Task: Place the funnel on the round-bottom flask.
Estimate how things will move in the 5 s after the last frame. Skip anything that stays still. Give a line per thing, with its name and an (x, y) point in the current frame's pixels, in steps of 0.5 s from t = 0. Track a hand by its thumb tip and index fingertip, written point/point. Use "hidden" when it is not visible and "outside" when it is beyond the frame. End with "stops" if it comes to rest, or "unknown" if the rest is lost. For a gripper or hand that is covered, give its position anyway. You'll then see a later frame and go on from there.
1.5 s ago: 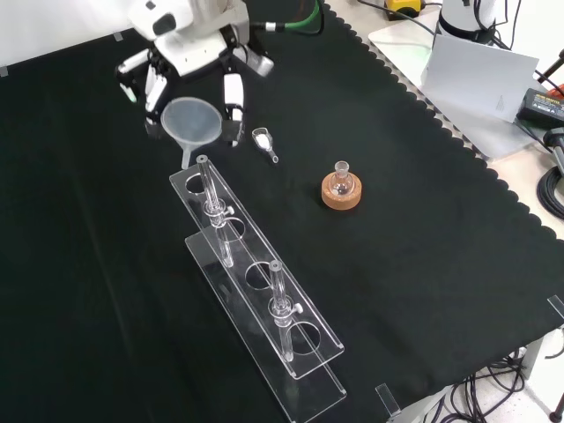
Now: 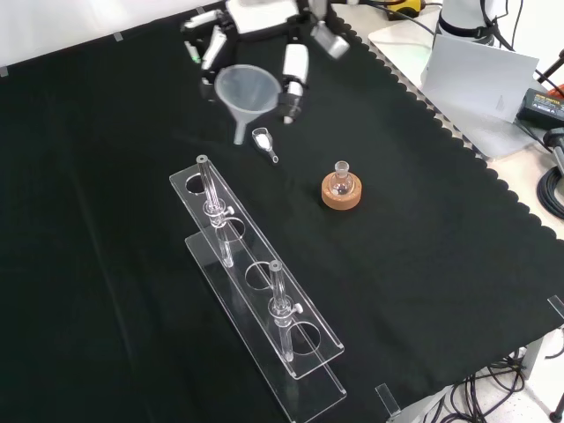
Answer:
translucent plastic funnel: (246, 95) (283, 81) (293, 71) (293, 69) (311, 69) (324, 76) (330, 88) (336, 101) (343, 111) (347, 114) (348, 120)
white and black five-fingered robot hand: (285, 115)/(210, 95) (316, 100)/(249, 78) (320, 89)/(263, 67) (324, 84)/(261, 66) (348, 74)/(281, 72) (361, 72)/(297, 83) (366, 81)/(305, 99) (371, 90)/(313, 115) (377, 97)/(321, 128) (382, 100)/(326, 132) (382, 105)/(327, 137)

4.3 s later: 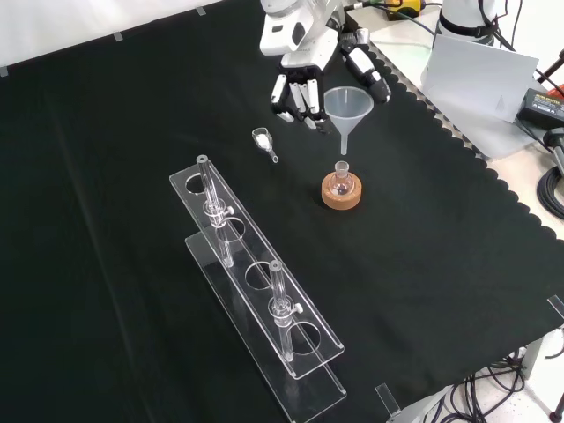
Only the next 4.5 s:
translucent plastic funnel: (347, 112) (348, 118) (347, 122) (344, 125) (337, 128) (335, 126) (340, 138) (339, 145) (342, 147) (346, 147)
white and black five-fingered robot hand: (382, 98)/(325, 130) (382, 103)/(326, 135) (381, 107)/(325, 140) (377, 111)/(322, 144) (368, 114)/(316, 147) (367, 111)/(314, 145) (372, 123)/(319, 158) (370, 131)/(318, 164) (373, 133)/(319, 165) (377, 133)/(321, 166)

